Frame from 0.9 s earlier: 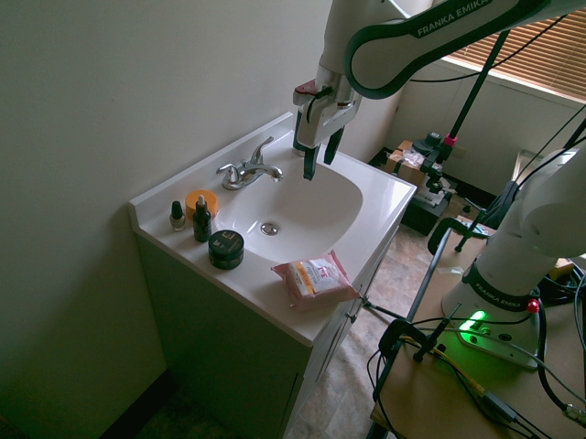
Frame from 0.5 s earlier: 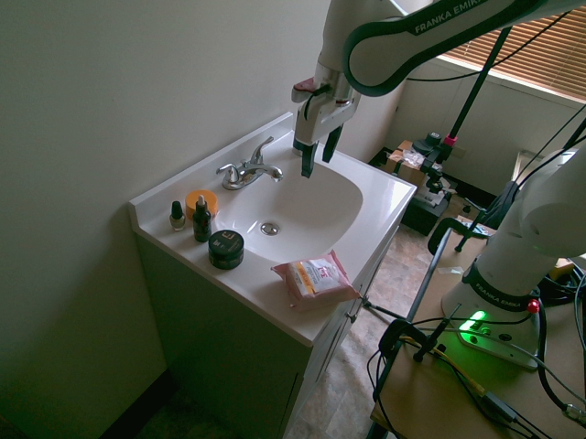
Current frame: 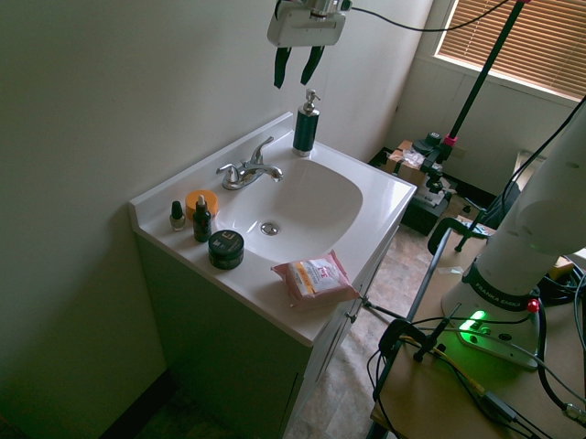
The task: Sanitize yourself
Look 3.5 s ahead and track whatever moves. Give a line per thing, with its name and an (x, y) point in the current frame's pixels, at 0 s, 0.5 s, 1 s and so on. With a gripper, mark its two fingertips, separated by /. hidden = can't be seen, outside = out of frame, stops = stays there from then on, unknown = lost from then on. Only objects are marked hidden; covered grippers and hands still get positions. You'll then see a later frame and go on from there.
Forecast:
robot gripper: (278, 88)/(303, 84) (288, 81)/(308, 79) (302, 81)/(312, 80) (307, 88)/(310, 88) (311, 91)/(314, 91) (309, 93)/(312, 93) (311, 92)/(314, 92) (314, 115)/(319, 116)

